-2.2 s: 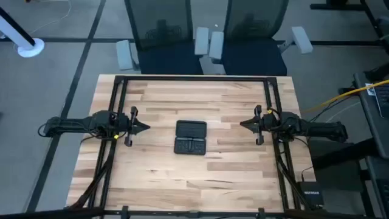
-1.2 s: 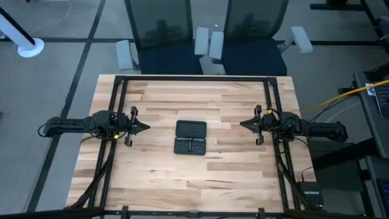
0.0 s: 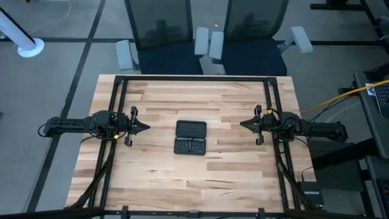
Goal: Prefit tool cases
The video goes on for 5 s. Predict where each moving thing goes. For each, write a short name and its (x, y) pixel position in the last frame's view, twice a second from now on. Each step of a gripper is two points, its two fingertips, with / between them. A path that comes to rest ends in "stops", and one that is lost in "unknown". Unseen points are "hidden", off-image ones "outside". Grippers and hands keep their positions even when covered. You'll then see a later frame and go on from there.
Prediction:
robot's left gripper: (150, 128)/(150, 128) (150, 128)/(150, 128) (150, 127)/(150, 127) (150, 128)/(150, 128) (150, 128)/(150, 128) (150, 128)/(150, 128) (150, 127)/(150, 127) (142, 106)/(142, 106) (161, 127)/(161, 127) (166, 122)/(166, 122) (163, 129)/(163, 130)
robot's right gripper: (240, 124)/(240, 123) (240, 124)/(240, 123) (240, 124)/(240, 123) (240, 124)/(240, 123) (240, 124)/(240, 123) (240, 124)/(240, 123) (240, 124)/(240, 123) (240, 124)/(240, 123) (240, 124)/(240, 123) (264, 97)/(263, 96) (224, 126)/(224, 125)

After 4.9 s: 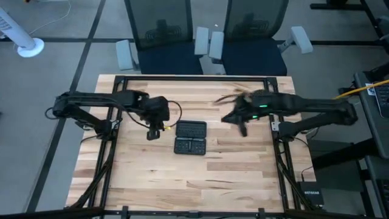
robot's left gripper: (164, 127)/(164, 127) (174, 131)/(172, 137) (179, 136)/(178, 142) (177, 140)/(177, 140) (176, 143)/(176, 143) (177, 140)/(177, 143) (177, 141)/(176, 144) (178, 141)/(177, 143) stops
robot's right gripper: (222, 122)/(222, 121) (231, 137)/(231, 136) (236, 129)/(236, 129) (235, 127)/(235, 127) (228, 127)/(228, 127) (227, 127)/(227, 127) (226, 127)/(226, 126) (225, 126)/(225, 126) (225, 126)/(225, 126) (213, 133)/(213, 133) (200, 147)/(200, 147)

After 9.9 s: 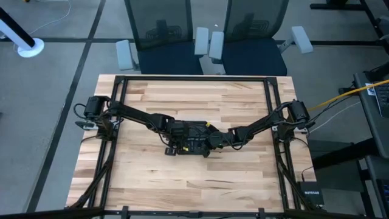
robot's left gripper: (180, 141)/(179, 143) (179, 141)/(179, 141) (178, 137)/(178, 137) (162, 134)/(162, 135) (174, 139)/(173, 144) (179, 139)/(178, 144) (181, 142)/(181, 144) (180, 142)/(179, 145) (180, 143)/(180, 143) (172, 137)/(172, 137) (163, 139)/(163, 140)

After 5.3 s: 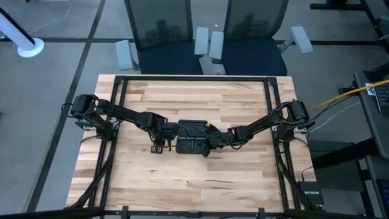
robot's left gripper: (165, 138)/(164, 142) (179, 142)/(177, 147) (179, 143)/(178, 146) (180, 144)/(179, 147) (179, 147)/(178, 147) (180, 143)/(180, 143) (164, 136)/(164, 136) (165, 134)/(165, 138) (174, 146)/(173, 151) (167, 145)/(166, 150) (166, 145)/(165, 150)
robot's right gripper: (199, 145)/(199, 145) (199, 146)/(199, 146) (199, 146)/(199, 146) (199, 146)/(199, 146) (199, 146)/(199, 146) (199, 145)/(199, 145) (199, 146)/(199, 146) (199, 146)/(199, 146) (192, 148)/(192, 148) (189, 151)/(189, 151) (202, 146)/(202, 146)

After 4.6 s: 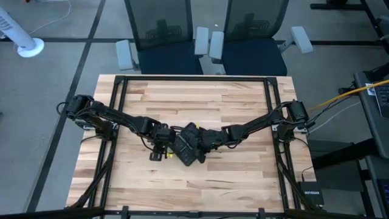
robot's left gripper: (166, 145)/(165, 150) (166, 145)/(165, 150) (171, 146)/(170, 151) (172, 146)/(171, 151) (172, 146)/(171, 151) (176, 146)/(175, 151) (181, 149)/(179, 155) (180, 152)/(178, 157) (181, 155)/(180, 160) (181, 156)/(181, 156) (171, 145)/(171, 145)
robot's right gripper: (191, 151)/(191, 151) (204, 145)/(204, 145) (205, 137)/(205, 137) (205, 131)/(205, 131) (195, 150)/(195, 150) stops

